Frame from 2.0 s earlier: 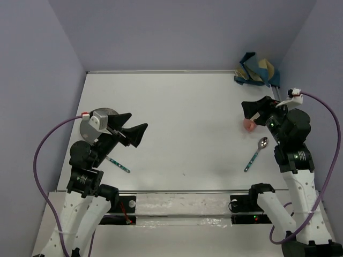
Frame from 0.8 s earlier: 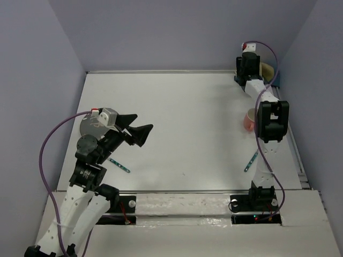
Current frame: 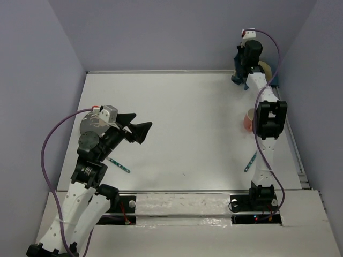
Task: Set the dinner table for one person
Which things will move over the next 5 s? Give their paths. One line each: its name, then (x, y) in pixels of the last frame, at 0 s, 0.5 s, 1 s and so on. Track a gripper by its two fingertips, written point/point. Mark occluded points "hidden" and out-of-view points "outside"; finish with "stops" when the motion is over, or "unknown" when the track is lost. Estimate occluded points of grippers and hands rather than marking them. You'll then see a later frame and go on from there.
blue and tan checked placemat: (254, 70) (191, 76) (181, 120) (181, 120) (181, 120) (181, 120) (181, 121) (180, 122) (178, 123) (178, 123) (183, 119)
robot's left gripper: (136, 114)/(151, 122) (126, 111)/(143, 115) (121, 119)/(137, 115) (140, 137)/(152, 131) (148, 131)/(157, 124) (154, 122)/(156, 121) (148, 114)/(148, 114) (142, 129)/(142, 129) (143, 134)/(143, 134) (143, 134)/(143, 134) (129, 101)/(129, 101)
robot's right gripper: (243, 51)/(243, 51) (187, 80)/(187, 80) (185, 139)/(195, 129) (201, 140)/(202, 140) (206, 138)/(207, 138) (206, 140)/(209, 140) (213, 140)/(222, 141) (214, 150)/(222, 154) (216, 150)/(219, 152) (221, 147)/(221, 147) (241, 105)/(241, 105)

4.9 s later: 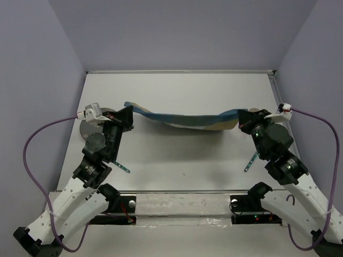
blue and tan checked placemat: (183, 119) (181, 120) (179, 106) (177, 108) (178, 119) (179, 125) stops
robot's left gripper: (131, 105)/(131, 105) (138, 87)/(138, 87) (126, 57)/(126, 57) (136, 128)/(136, 128) (135, 138)/(135, 138) (133, 140)/(134, 139) (125, 135)/(134, 129) (101, 101)/(118, 96) (92, 107)/(111, 103) (94, 107)/(113, 104) (95, 107)/(114, 104)
robot's right gripper: (239, 109)/(239, 109) (230, 92)/(230, 92) (236, 51)/(236, 51) (220, 130)/(220, 130) (219, 147)/(219, 147) (220, 151)/(220, 151) (218, 148)/(225, 152) (203, 137)/(211, 139) (142, 119)/(148, 120) (122, 125)/(127, 126) (116, 124)/(119, 126)

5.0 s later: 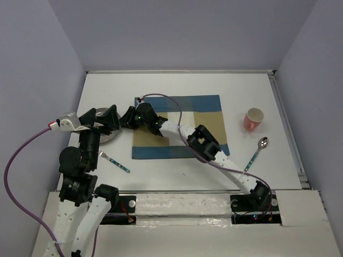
grey reindeer plate: (101, 126) (102, 127) (113, 108) (150, 114) (181, 125) stops
pink mug: (253, 119) (253, 119) (253, 119) (253, 119) (253, 119) (253, 119) (253, 119) (253, 119) (253, 119) (253, 119) (241, 106)
robot's left gripper: (95, 107)/(114, 104) (95, 107)/(115, 104) (75, 111)/(96, 109) (107, 104)/(126, 102) (113, 106)/(132, 105) (115, 106)/(134, 105) (115, 106)/(133, 105) (111, 106)/(130, 105) (116, 107)/(135, 109) stops
robot's right gripper: (116, 124)/(119, 126) (118, 126)/(118, 126) (118, 105)/(118, 105) (181, 123)/(181, 123) (198, 122)/(198, 122) (195, 128)/(195, 128) (192, 122)/(198, 129) (205, 126)/(214, 131) (263, 103)/(271, 109) (262, 115)/(266, 118) (257, 111)/(257, 111)

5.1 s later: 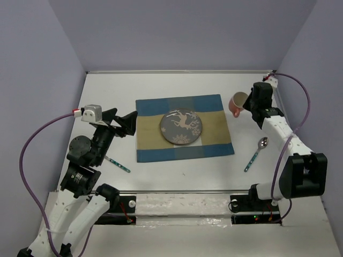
pink mug: (238, 103) (217, 98) stops
robot's left gripper: (117, 108)/(136, 111) (119, 108)/(138, 109) (117, 108)/(136, 108) (119, 108)/(138, 105) (131, 107)/(139, 104) (135, 106)/(140, 104) (137, 102)/(139, 102) (138, 98)/(138, 98) (134, 98)/(138, 97) (128, 102)/(136, 101) (132, 101)/(133, 101)
robot's right gripper: (249, 102)/(249, 102) (226, 94)/(226, 94) (221, 94)/(221, 94) (216, 89)/(227, 91) (216, 108)/(224, 110) (212, 126)/(219, 127) (208, 133)/(214, 133) (208, 130)/(214, 131) (208, 126)/(216, 126) stops

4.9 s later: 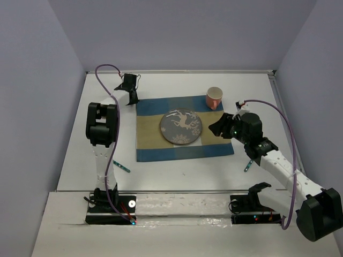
spoon with teal handle: (256, 154) (256, 154) (256, 154) (256, 154) (256, 154) (256, 154) (256, 154) (256, 154) (257, 148) (217, 131) (176, 127)
robot's left gripper: (131, 102)/(133, 102) (133, 100)/(133, 100) (130, 98)/(135, 97) (119, 73)/(135, 68) (114, 94)/(134, 91) (121, 119)/(138, 122) (117, 124)/(135, 127) (117, 125)/(134, 129) (117, 124)/(135, 127) (115, 121)/(134, 121) (108, 119)/(127, 116)
robot's right gripper: (208, 127)/(215, 127) (208, 126)/(215, 127) (207, 127)/(215, 127) (209, 124)/(219, 125) (209, 123)/(218, 122) (233, 139)/(239, 143) (253, 155)/(261, 164) (250, 156)/(256, 162) (252, 152)/(252, 152) (218, 127)/(218, 127) (163, 130)/(164, 130)

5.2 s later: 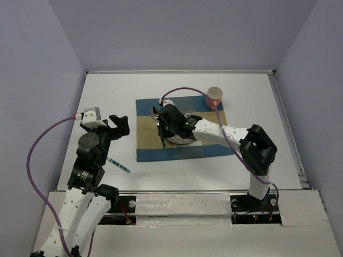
spoon with teal handle: (160, 127) (188, 122) (208, 124) (208, 127) stops
fork with teal handle: (111, 160) (111, 160) (111, 160) (111, 160) (111, 160) (111, 160) (111, 160) (112, 159) (119, 150) (148, 130) (155, 134)
robot's left gripper: (107, 119)/(126, 116) (107, 119)/(126, 116) (108, 119)/(127, 116) (109, 119)/(128, 116) (110, 119)/(129, 116) (104, 117)/(123, 113) (77, 110)/(97, 104) (78, 110)/(98, 104) (81, 111)/(101, 105) (105, 120)/(124, 117) (109, 121)/(127, 119)
robot's right gripper: (161, 132)/(161, 132) (194, 128)/(195, 128) (208, 129)/(209, 129) (210, 132)/(210, 132) (207, 130)/(214, 129) (159, 138)/(166, 133) (122, 170)/(126, 162) (122, 167)/(123, 167) (127, 155)/(127, 155) (152, 136)/(152, 136) (159, 139)/(159, 139)

